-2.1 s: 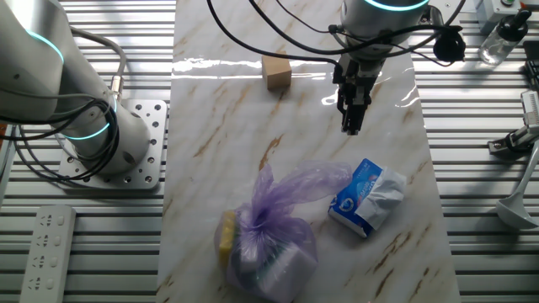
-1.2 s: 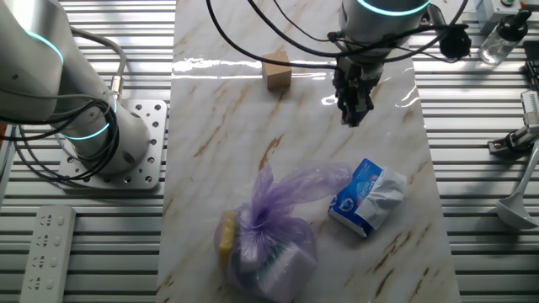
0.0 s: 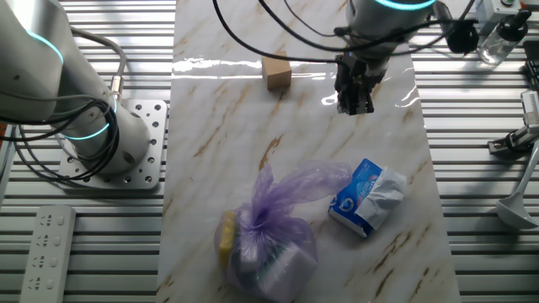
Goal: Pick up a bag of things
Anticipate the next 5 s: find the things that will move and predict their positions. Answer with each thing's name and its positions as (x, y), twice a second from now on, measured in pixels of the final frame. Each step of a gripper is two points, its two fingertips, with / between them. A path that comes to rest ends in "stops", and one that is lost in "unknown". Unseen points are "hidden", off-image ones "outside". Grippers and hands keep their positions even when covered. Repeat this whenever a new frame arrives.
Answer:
gripper: (342, 110)/(342, 110) (344, 110)/(344, 110) (342, 111)/(342, 111) (342, 111)/(342, 111) (344, 110)/(344, 110) (343, 111)/(343, 111) (341, 111)/(341, 111) (342, 111)/(342, 111) (341, 112)/(341, 112) (343, 111)/(344, 113) (333, 126)/(339, 138)

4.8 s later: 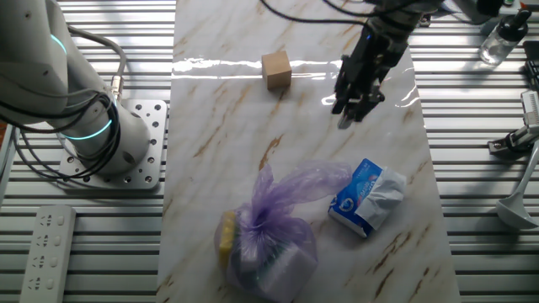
purple plastic bag of items: (269, 237) (269, 237) (269, 238) (269, 241) (269, 243) (269, 244) (269, 244) (268, 243) (269, 238) (279, 225) (307, 192)
gripper: (337, 117)/(341, 125) (320, 141)/(333, 161) (292, 166)/(314, 193) (264, 190)/(289, 218) (259, 201)/(284, 229) (258, 209)/(281, 238) (263, 215)/(280, 240) (269, 216)/(273, 223) (273, 208)/(273, 208) (282, 197)/(282, 197) (303, 170)/(303, 170)

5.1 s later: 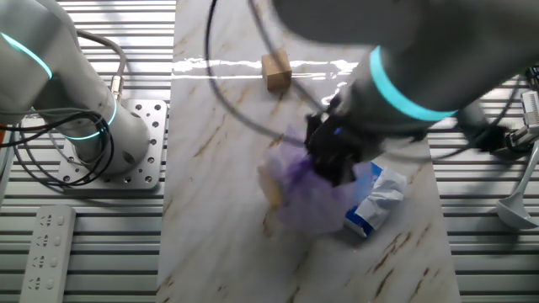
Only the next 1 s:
purple plastic bag of items: (314, 183) (329, 156) (338, 141)
gripper: (315, 157)/(315, 157) (332, 125)/(332, 125) (340, 110)/(340, 110)

